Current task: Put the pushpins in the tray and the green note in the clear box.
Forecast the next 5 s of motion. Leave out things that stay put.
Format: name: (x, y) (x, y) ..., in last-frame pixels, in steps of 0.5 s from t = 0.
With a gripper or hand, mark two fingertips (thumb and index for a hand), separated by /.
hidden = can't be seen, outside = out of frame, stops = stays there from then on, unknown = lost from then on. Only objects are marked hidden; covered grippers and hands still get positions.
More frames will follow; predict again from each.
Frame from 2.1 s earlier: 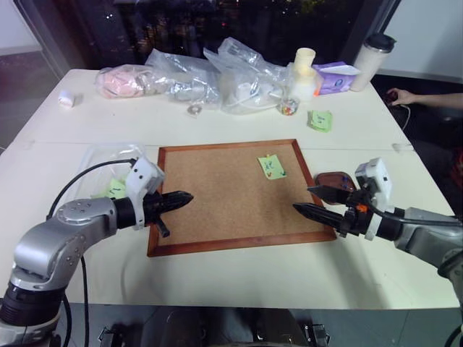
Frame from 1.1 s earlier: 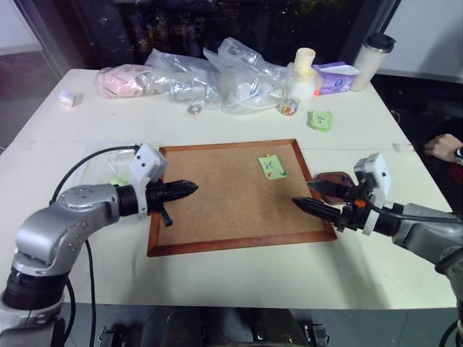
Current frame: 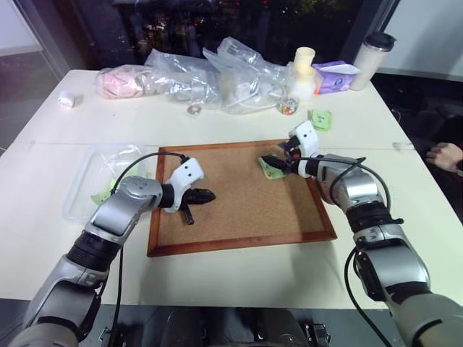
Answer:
yellow pushpin: (268, 155) (265, 155) (266, 151) (272, 134) hidden hidden (344, 182) hidden (345, 183) stops
right gripper: (260, 157)/(278, 145) (261, 157)/(268, 152) (263, 151)/(266, 148) (281, 141)/(283, 139) (336, 172)/(339, 170) (331, 176)/(343, 173) (315, 178)/(336, 173) (278, 172)/(296, 163) (280, 173)/(284, 170) stops
human hand on the left: outside outside outside outside outside outside outside outside (424, 102)/(416, 98) (410, 105)/(404, 101) (396, 108)/(392, 104)
human hand on the right: (435, 145)/(430, 150) (435, 149)/(429, 154) (434, 150)/(428, 155) (434, 150)/(429, 154) (435, 153)/(430, 158) (436, 151)/(431, 156) (439, 147)/(433, 151) (443, 132)/(435, 135) (429, 107)/(415, 105) (419, 115)/(408, 112) (409, 122)/(400, 119)

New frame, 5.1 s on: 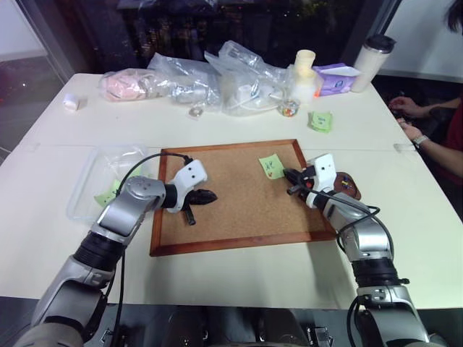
teal pushpin: (284, 172) hidden hidden (346, 186) (346, 186) (346, 186) hidden hidden hidden hidden hidden
red pushpin: (270, 175) (269, 175) (268, 175) (268, 175) (268, 175) (268, 175) (271, 170) (276, 161) (279, 155) (281, 151) (282, 143)
green note with writing: (273, 166) (271, 166) (270, 166) (271, 166) (271, 166) (270, 166) (271, 163) (274, 157) (276, 153) (277, 149) (277, 142)
left gripper: (217, 197)/(217, 198) (216, 197)/(216, 198) (216, 197)/(216, 199) (217, 197)/(217, 199) (217, 198)/(217, 199) (216, 198)/(216, 199) (216, 198)/(216, 199) (217, 198)/(217, 199) (232, 168)/(232, 170) (257, 129)/(252, 138) (269, 140)/(257, 156)
right gripper: (283, 171)/(285, 169) (311, 170)/(313, 168) (338, 181)/(341, 179) (328, 182)/(351, 179) (297, 180)/(322, 174) (262, 178)/(282, 168) (263, 171)/(273, 164) (272, 161)/(277, 157) (278, 155)/(280, 152) (279, 151)/(281, 148) (280, 143)/(282, 141)
human hand on the right: (407, 124)/(399, 120) (423, 139)/(414, 139) (439, 154)/(428, 155) (451, 179)/(441, 183) (454, 180)/(445, 182) (456, 175)/(448, 172) outside outside outside outside outside

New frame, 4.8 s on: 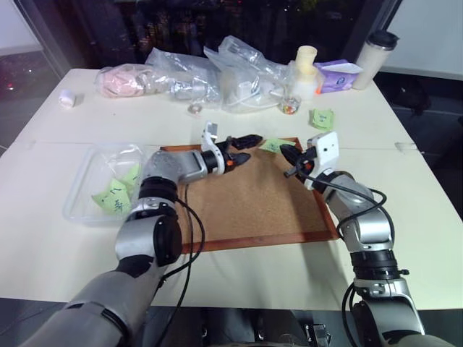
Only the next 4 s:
red pushpin: (281, 147) (285, 142) (290, 140) (311, 133) (327, 158) (343, 183) (347, 188) hidden hidden
green note with writing: (277, 146) (277, 140) (275, 137) (272, 138) (271, 150) (269, 161) (253, 124) (167, 121) (112, 186)
left gripper: (263, 138)/(250, 155) (271, 138)/(262, 151) (275, 136)/(271, 142) (275, 138)/(273, 140) (273, 150)/(273, 152) (272, 162)/(272, 163) (255, 125)/(255, 127) (170, 124)/(170, 127) (114, 166)/(122, 166)
right gripper: (279, 147)/(281, 145) (283, 142)/(285, 140) (288, 139)/(290, 137) (307, 132)/(312, 130) (315, 154)/(331, 153) (323, 176)/(351, 175) (320, 163)/(351, 160) (252, 182)/(269, 156) (248, 202)/(261, 176)

